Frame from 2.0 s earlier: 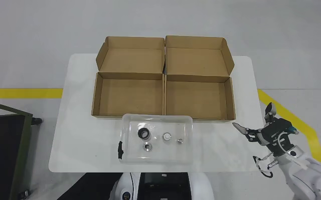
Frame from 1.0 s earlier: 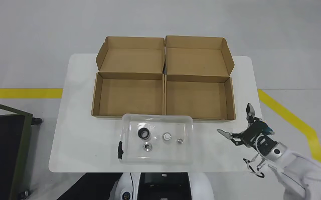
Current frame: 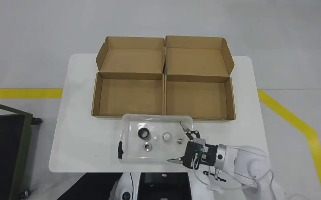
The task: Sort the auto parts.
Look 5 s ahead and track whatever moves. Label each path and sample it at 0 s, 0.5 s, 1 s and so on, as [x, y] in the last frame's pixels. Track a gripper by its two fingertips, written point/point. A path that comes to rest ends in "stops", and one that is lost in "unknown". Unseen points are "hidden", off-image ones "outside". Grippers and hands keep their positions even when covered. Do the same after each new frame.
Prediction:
clear spray bottle with white cap: [167, 136] [167, 136] [167, 136] [167, 136] [167, 136] [166, 135] [162, 117] [164, 96] [185, 76] [198, 68] [189, 78]
robot's right gripper: [168, 162]/[178, 124] [160, 162]/[168, 125] [161, 158]/[169, 123] [162, 149]/[167, 126] [162, 142]/[165, 132] [160, 140]/[163, 129] [156, 127]/[160, 114] [159, 102]/[165, 87] [180, 78]/[188, 62] [201, 74]/[206, 56] [194, 83]/[197, 65]

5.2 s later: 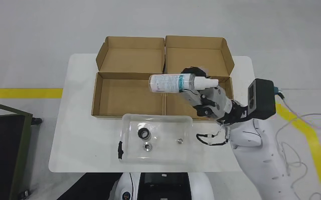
clear spray bottle with white cap: [182, 83] [166, 102] [169, 103] [173, 102] [177, 99] stops
robot's right gripper: [182, 90]/[185, 72] [163, 108]/[167, 94] [161, 112]/[165, 101] [169, 105]/[174, 95] [173, 100]/[178, 92] [173, 100]/[178, 92] [171, 106]/[184, 86] [171, 108]/[188, 77] [170, 135]/[181, 98] [175, 156]/[177, 118] [178, 159]/[176, 124]

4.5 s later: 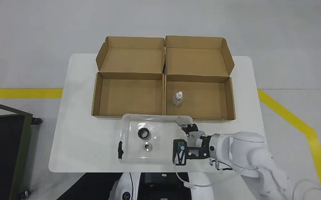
small yellowish bottle with silver cap: hidden hidden [180, 141] [180, 141] [180, 141] [180, 141] [179, 141] [172, 140] [159, 129] [163, 106] [189, 75]
robot's right gripper: [176, 157]/[177, 119] [178, 159]/[176, 124] [178, 155]/[175, 126] [179, 152]/[176, 129] [181, 150]/[178, 130] [181, 150]/[178, 134] [180, 144]/[179, 137] [171, 144]/[170, 138] [152, 134]/[152, 128] [158, 109]/[160, 102] [179, 79]/[183, 71]

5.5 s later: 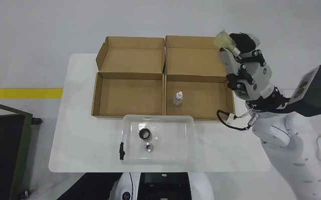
small yellowish bottle with silver cap: [227, 43] [220, 47] [191, 70] [177, 91] [187, 101] [197, 105] hidden [191, 102] [190, 101] [190, 101] hidden
robot's right gripper: [224, 48]/[231, 38] [222, 47]/[229, 37] [180, 75]/[184, 66] [172, 94]/[175, 88] [183, 106]/[185, 101] [194, 108]/[195, 103] [192, 104]/[193, 100] [190, 105]/[191, 100] [186, 107]/[188, 95] [184, 104]/[188, 88] [182, 114]/[189, 84]

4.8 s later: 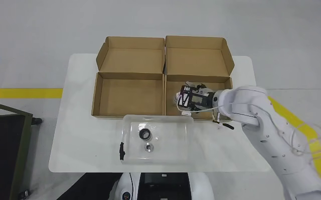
silver metal cylinder: [149, 147] [149, 147] [149, 147] [149, 147] [149, 147] [149, 147] [149, 147] [149, 147] [149, 146] [147, 144] [149, 126]
robot's right gripper: [182, 110]/[189, 83] [175, 132]/[181, 96] [164, 157]/[165, 118] [161, 161]/[159, 127] [159, 157]/[156, 135] [154, 159]/[151, 138] [149, 159]/[146, 142] [148, 156]/[146, 143] [148, 153]/[147, 143] [146, 149]/[146, 138] [141, 137]/[142, 125]

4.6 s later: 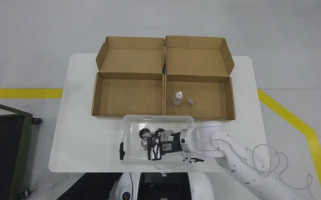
silver metal cylinder: [146, 143] [150, 122] [154, 101] [178, 85] [192, 75] [170, 90] [148, 105] [137, 113] [130, 116] [129, 110] [128, 104]
robot's right gripper: [145, 148]/[144, 137] [140, 133]/[142, 121] [149, 107]/[153, 93] [170, 89]/[177, 73] [192, 78]/[200, 60] [172, 98]/[178, 79] [141, 113]/[145, 98] [128, 124]/[131, 111] [125, 118]/[128, 107] [122, 110]/[125, 100] [122, 108]/[125, 99]

